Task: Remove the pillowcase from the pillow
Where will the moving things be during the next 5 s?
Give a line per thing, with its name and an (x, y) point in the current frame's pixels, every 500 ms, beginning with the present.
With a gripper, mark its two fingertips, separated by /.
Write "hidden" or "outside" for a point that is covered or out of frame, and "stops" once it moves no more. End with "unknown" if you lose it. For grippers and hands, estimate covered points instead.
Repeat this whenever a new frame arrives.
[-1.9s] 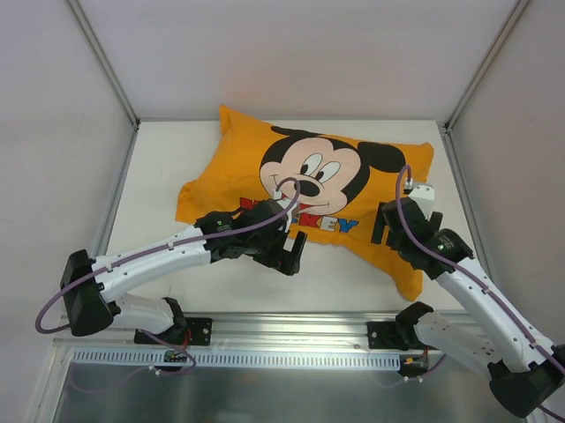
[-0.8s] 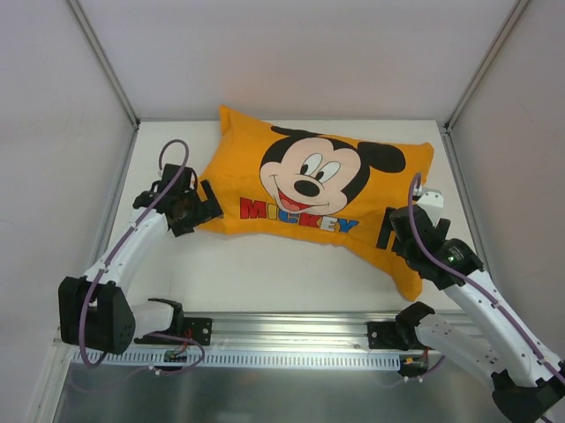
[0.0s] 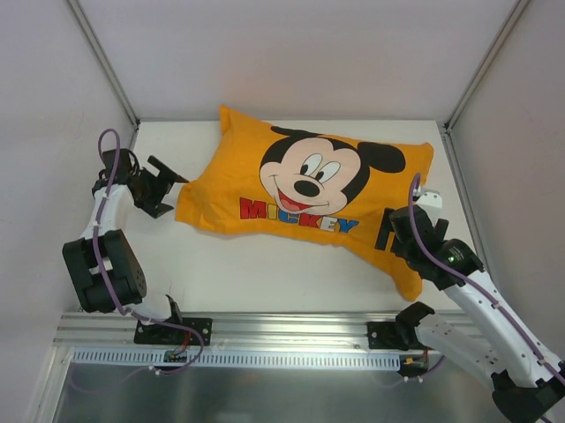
orange Mickey pillowcase: (311, 189) (311, 189) (317, 190) (325, 194) (333, 198) (335, 199) (321, 195) (281, 209) (281, 207) (284, 214) (290, 228)
robot's left gripper: (172, 206)/(186, 180) (179, 194)/(193, 172) (206, 207)/(221, 188) (216, 218)/(235, 205) (227, 227)/(252, 226) (237, 246)/(264, 250) (249, 238)/(250, 238) (175, 211)/(177, 210) (173, 201)/(174, 200) (174, 196)/(175, 195) (156, 170)/(158, 169)
robot's right gripper: (385, 236)/(419, 243) (382, 237)/(416, 244) (379, 239)/(413, 245) (377, 242)/(411, 248) (375, 241)/(409, 247) (374, 241)/(407, 246) (388, 239)/(421, 248) (381, 245)/(413, 251) (355, 270)/(384, 273) (379, 244)/(379, 244) (455, 217)/(455, 217)

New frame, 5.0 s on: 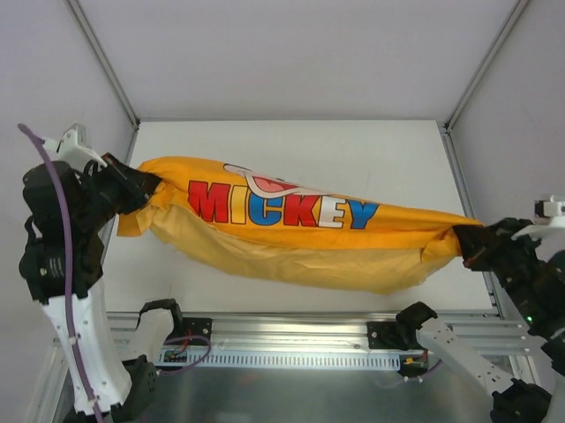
orange Mickey pillowcase: (290, 229) (293, 224) (281, 175) (283, 180) (275, 182) (267, 184) (262, 185) stops
robot's left gripper: (156, 175)/(157, 174) (170, 179)/(172, 178) (149, 148)/(175, 127) (172, 165)/(204, 152) (182, 187)/(214, 175) (207, 190)/(239, 184) (228, 196)/(260, 195) (228, 197)/(260, 196) (230, 198)/(263, 197) (235, 202)/(268, 202) (263, 207)/(294, 212)
robot's right gripper: (459, 221)/(459, 221) (426, 192)/(426, 192) (385, 149)/(416, 160) (372, 192)/(395, 203) (312, 225)/(326, 226) (352, 206)/(373, 213) (329, 207)/(337, 211) (318, 209)/(330, 215) (325, 220)/(326, 220) (320, 212)/(320, 212) (305, 182)/(305, 182)

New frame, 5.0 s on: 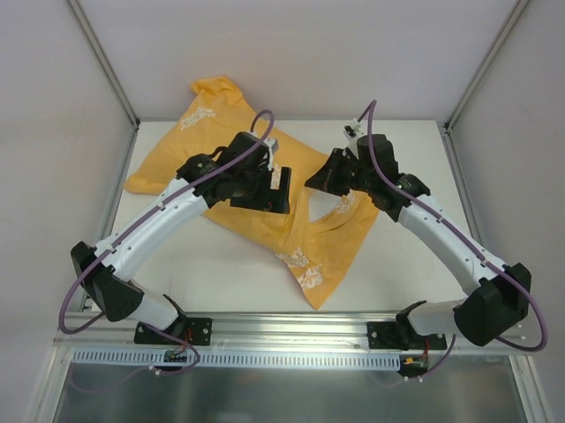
robot's left gripper: (258, 206)/(290, 211) (285, 207)/(315, 215) (295, 201)/(314, 205) (286, 197)/(314, 202) (291, 204)/(323, 214) (315, 195)/(343, 211) (309, 190)/(310, 191) (300, 187)/(301, 187) (254, 167)/(255, 167) (260, 195)/(271, 194) (296, 181)/(324, 190)
robot's right gripper: (306, 183)/(306, 183) (306, 182)/(306, 182) (315, 186)/(315, 186) (322, 193)/(322, 193) (369, 199)/(387, 216) (376, 209)/(394, 227) (344, 224)/(365, 237) (337, 215)/(342, 218) (358, 225)/(358, 225) (356, 243)/(356, 243) (364, 238)/(375, 245)

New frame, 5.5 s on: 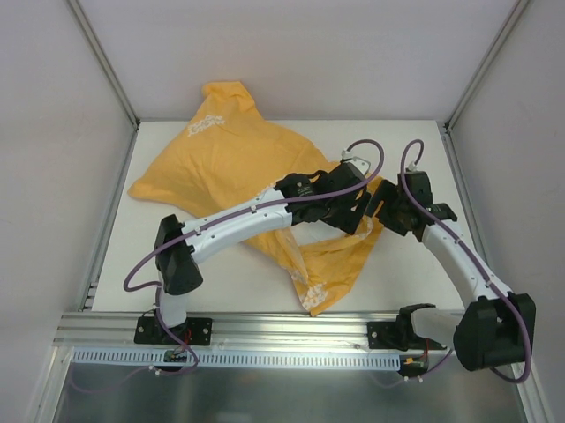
orange Mickey pillowcase: (262, 190) (267, 192) (272, 193) (276, 195) (278, 197) (275, 197) (274, 197) (273, 197) (271, 199) (269, 201) (274, 195)
white pillow: (265, 188) (269, 189) (273, 190) (276, 191) (278, 193) (277, 190) (275, 190) (275, 190) (276, 187) stops
robot's left gripper: (328, 211)/(353, 225) (306, 216)/(333, 228) (300, 215)/(330, 227) (310, 223)/(339, 239) (318, 224)/(341, 240) (314, 216)/(316, 216) (315, 220)/(317, 220) (314, 217)/(316, 217) (305, 203)/(307, 203) (313, 197)/(315, 197) (325, 194)/(326, 194)
robot's right gripper: (364, 212)/(385, 224) (379, 207)/(379, 207) (363, 235)/(363, 235) (358, 238)/(358, 238) (359, 235)/(359, 235) (364, 231)/(377, 239) (357, 207)/(383, 214) (369, 214)/(370, 215) (368, 211)/(368, 211) (339, 236)/(352, 243) (361, 219)/(386, 228)

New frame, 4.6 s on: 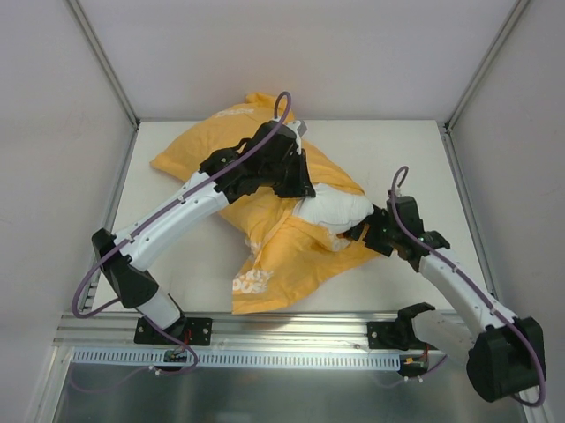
orange Mickey pillowcase: (268, 202) (275, 194) (278, 191) (278, 191) (280, 193) (280, 193) (280, 193) (275, 194) stops
robot's left gripper: (314, 194)/(316, 194) (328, 195)/(330, 195) (313, 209)/(335, 210) (281, 275)/(309, 280) (280, 260)/(310, 261) (285, 250)/(314, 249) (290, 245)/(291, 245) (282, 241)/(283, 241) (282, 242)/(283, 242) (272, 235)/(297, 232) (284, 247)/(312, 248)
robot's right gripper: (344, 233)/(364, 243) (361, 221)/(386, 229) (358, 227)/(382, 234) (337, 238)/(359, 241) (325, 256)/(339, 257) (325, 275)/(338, 276) (323, 250)/(349, 249) (298, 248)/(326, 246) (295, 248)/(321, 245) (312, 235)/(312, 235) (312, 223)/(312, 223)

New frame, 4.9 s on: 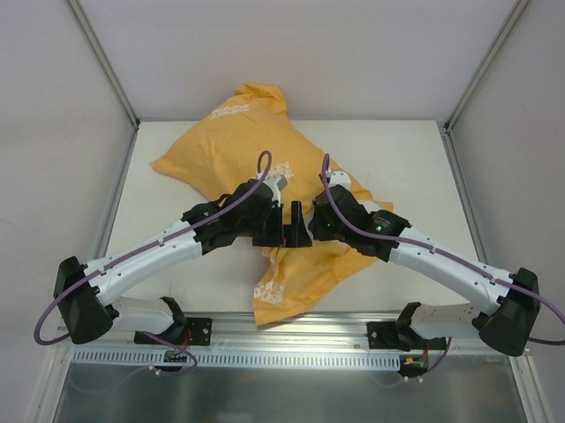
orange Mickey pillowcase: (273, 194) (276, 189) (281, 184) (289, 181) (290, 176) (306, 185) (308, 188) (308, 189) (308, 190) (303, 190) (288, 185)
white pillow: (276, 188) (279, 183) (284, 179) (294, 177) (303, 181) (316, 190) (318, 193) (319, 195) (319, 198) (323, 207) (299, 198)
robot's left gripper: (282, 242)/(311, 242) (285, 258)/(303, 258) (284, 271)/(285, 271) (277, 249)/(277, 249) (260, 227)/(260, 227) (242, 215)/(265, 209) (336, 211)/(358, 230) (355, 207)/(368, 218) (340, 184)/(340, 184) (293, 166)/(294, 166) (267, 171)/(297, 168)
robot's right gripper: (311, 225)/(312, 225) (322, 214)/(323, 214) (333, 190)/(333, 190) (350, 185)/(351, 185) (362, 202)/(362, 202) (378, 236)/(378, 236) (378, 236)/(378, 236) (377, 237)/(378, 237) (376, 241)/(376, 241) (368, 255)/(368, 255) (338, 231)/(338, 231)

